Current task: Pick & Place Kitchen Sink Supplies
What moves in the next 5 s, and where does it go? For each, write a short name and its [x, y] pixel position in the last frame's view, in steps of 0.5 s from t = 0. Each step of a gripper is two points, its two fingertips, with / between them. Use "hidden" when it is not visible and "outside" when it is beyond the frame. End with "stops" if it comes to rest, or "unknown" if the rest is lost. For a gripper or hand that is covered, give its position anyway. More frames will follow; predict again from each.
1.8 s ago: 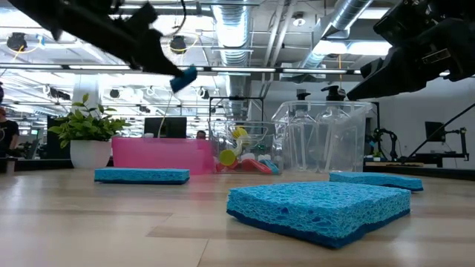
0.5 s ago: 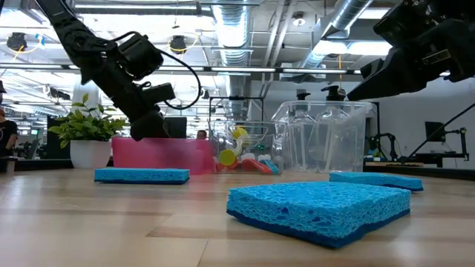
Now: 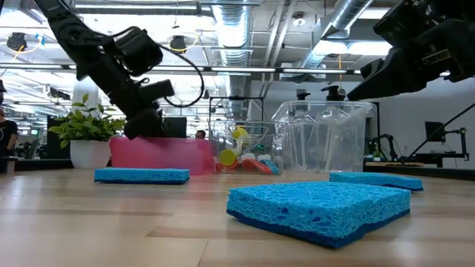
blue sponge: [142, 176] [142, 176] [142, 176] [143, 176] [145, 176] [148, 176] [161, 145] [179, 81] [168, 99] [166, 120] [163, 141]
left gripper: [154, 154]/[168, 152] [143, 160]/[157, 157] [132, 165]/[147, 161] [126, 172]/[141, 167] [128, 180]/[143, 174] [136, 182]/[146, 177] [148, 142]/[152, 136] [171, 79]/[170, 75] [165, 102]/[165, 97] [167, 102]/[168, 98] [168, 103]/[171, 99]

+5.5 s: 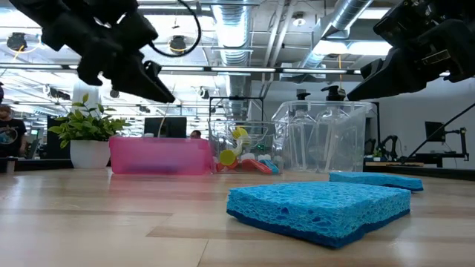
blue sponge: [376, 182] [376, 182] [376, 182] [376, 182] [375, 180] [352, 158] [288, 67] [260, 59] [248, 64] stops
left gripper: [170, 103]/[174, 100] [175, 114]/[180, 111] [180, 116]/[184, 113] [182, 114]/[186, 110] [183, 112]/[186, 109] [187, 105]/[190, 101] [204, 74]/[204, 66] [210, 62]/[212, 51] [212, 60]/[215, 48] [211, 72]/[215, 61] [213, 81]/[219, 69]
right gripper: [350, 99]/[347, 95] [360, 115]/[357, 111] [362, 137]/[358, 132] [387, 157]/[368, 158] [392, 186]/[377, 176] [371, 167]/[365, 157] [299, 71]/[296, 65] [265, 66]/[262, 61] [248, 73]/[246, 68] stops

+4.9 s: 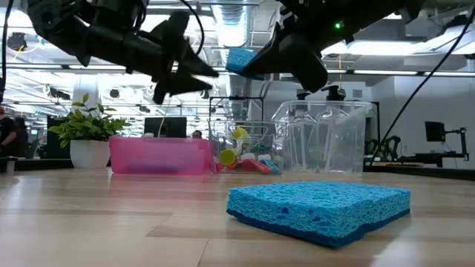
blue sponge: [246, 64] [248, 67] [248, 67] [247, 66] [247, 65] [246, 64] [246, 62] [244, 61] [243, 61] [239, 74] [192, 83]
left gripper: [212, 87]/[219, 75] [216, 59]/[220, 44] [216, 59]/[220, 44] [217, 56]/[220, 39] [223, 58]/[228, 40] [229, 59]/[236, 41] [235, 60]/[243, 42] [235, 57]/[242, 47] [235, 55]/[242, 51] [232, 67]/[238, 64] [190, 73]/[193, 73]
right gripper: [246, 72]/[244, 67] [246, 76]/[245, 71] [246, 76]/[245, 71] [246, 73]/[245, 69] [246, 73]/[244, 68] [245, 72]/[243, 67] [244, 71]/[243, 67] [243, 70]/[242, 66] [245, 74]/[243, 67] [262, 77]/[259, 61] [302, 84]/[296, 74]

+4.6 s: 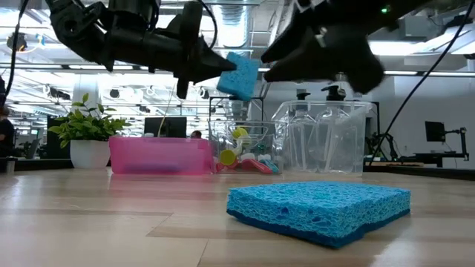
blue sponge: [238, 76] [180, 85] [170, 113] [158, 156] stops
blue sponge: [318, 211] [318, 211] [318, 211] [318, 211] [318, 211] [318, 211] [306, 205] [326, 182] [298, 165] [262, 136] [230, 100]
left gripper: [232, 69]/[237, 67] [180, 73]/[183, 74] [171, 102]/[174, 104] [170, 111]/[185, 90] [181, 80]/[186, 79] [202, 71]/[206, 62] [203, 70]/[207, 59] [203, 68]/[208, 58] [208, 71]/[213, 59] [220, 70]/[223, 55] [231, 67]/[233, 50]
right gripper: [265, 78]/[262, 59] [311, 86]/[304, 77] [318, 97]/[313, 88] [319, 97]/[315, 89] [338, 109]/[332, 103] [335, 156]/[311, 161] [329, 191]/[309, 186] [322, 179]/[311, 174] [305, 150]/[297, 145] [280, 117]/[274, 112] [254, 85]/[248, 81]

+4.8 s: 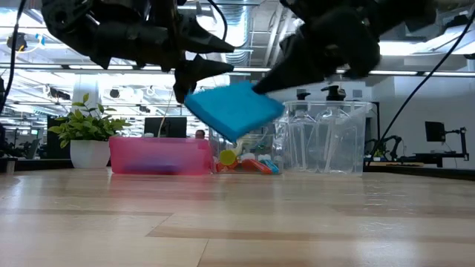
blue sponge: [234, 109] [223, 88] [216, 71] [217, 75] [213, 77] [190, 82] [176, 101] [179, 112] [176, 146] [174, 154] [174, 154]
left gripper: [234, 68]/[235, 49] [228, 65]/[232, 51] [223, 63]/[230, 54] [225, 65]/[231, 65] [221, 68]/[226, 69] [197, 74]/[200, 75] [183, 92]/[185, 95] [186, 104]/[188, 107] [182, 108]/[191, 107] [182, 64]/[187, 59] [157, 55]/[158, 47]
right gripper: [258, 93]/[252, 89] [248, 73]/[242, 68] [239, 56]/[235, 52] [242, 55]/[238, 50] [260, 51]/[258, 42] [293, 46]/[290, 39] [310, 56]/[305, 49] [307, 61]/[302, 53] [308, 61]/[303, 54] [312, 82]/[308, 76] [329, 54]/[325, 49]

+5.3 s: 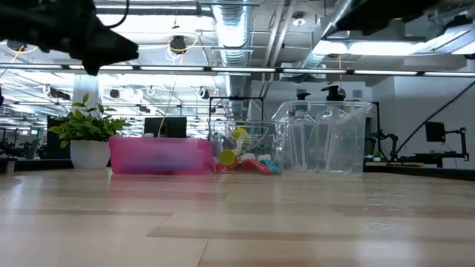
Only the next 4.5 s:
left gripper: [138, 56]/[138, 46] [127, 50]/[124, 39] [129, 57]/[125, 46] [129, 58]/[125, 47] [128, 62]/[128, 53] [128, 66]/[131, 58] [129, 63]/[131, 55] stops
right gripper: [341, 30]/[336, 24] [404, 61]/[399, 34] [411, 76]/[408, 46] [411, 77]/[409, 46] [403, 67]/[400, 47] [395, 58]/[392, 49] [398, 57]/[394, 47] stops

